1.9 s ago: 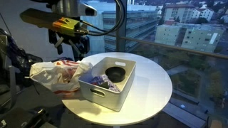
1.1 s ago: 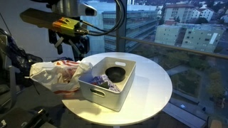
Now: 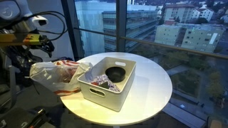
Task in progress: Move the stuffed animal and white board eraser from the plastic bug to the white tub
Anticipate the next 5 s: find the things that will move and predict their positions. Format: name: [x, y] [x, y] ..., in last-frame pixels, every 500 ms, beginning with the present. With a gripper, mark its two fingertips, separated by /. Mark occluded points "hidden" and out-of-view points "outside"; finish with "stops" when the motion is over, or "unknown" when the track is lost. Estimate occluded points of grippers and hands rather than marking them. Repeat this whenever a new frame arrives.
brown stuffed animal: [69, 75] [69, 75] [69, 75] [69, 75] hidden hidden hidden hidden hidden [71, 74] [69, 68]
gripper: [50, 56]/[33, 57] [51, 63]/[34, 66] [55, 64]/[40, 67] [69, 65]/[57, 66] [79, 74]/[68, 75] [84, 78]/[73, 78] [86, 76]/[77, 76] [87, 77]/[82, 78] [85, 79]/[83, 80] [83, 76]/[82, 76] [76, 67]/[75, 67]

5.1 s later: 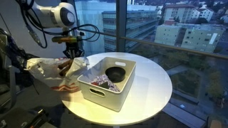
brown stuffed animal: [68, 66] [63, 61] [59, 58] [77, 52] [96, 50] [109, 56] [109, 66] [113, 71] [116, 76] stops
white and red plastic bag: [58, 74] [57, 72] [60, 74] [61, 75] stops
gripper: [76, 64]/[75, 64] [71, 59]/[69, 59] [64, 55]/[63, 54] [81, 49]/[79, 48] [101, 44]/[99, 43] [113, 51]/[111, 51] [112, 58]/[108, 58] [112, 52]/[103, 53] [91, 45]/[81, 46] [88, 43]/[78, 44] [87, 49]/[77, 49]

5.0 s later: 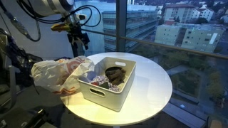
gripper: [87, 49]/[77, 49] [84, 64]/[74, 61] [70, 68]/[60, 63] [68, 74]/[58, 69] [70, 80]/[60, 75] [67, 84]/[57, 80] [69, 86]/[57, 84] [71, 87]/[60, 85] [73, 89]/[63, 88] [75, 87]/[69, 86] [79, 80]/[73, 79]

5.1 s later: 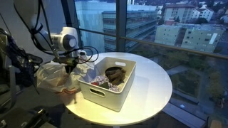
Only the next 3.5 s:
black whiteboard eraser: hidden hidden [78, 54] [90, 60] [95, 72] [101, 77] [106, 81] [110, 84]
gripper: [78, 80]/[72, 79] [71, 75]/[64, 72] [79, 57]/[73, 52] [91, 65]/[87, 61] [98, 76]/[94, 73] [105, 79]/[102, 75] [102, 73]/[98, 67] [94, 66]/[90, 61]

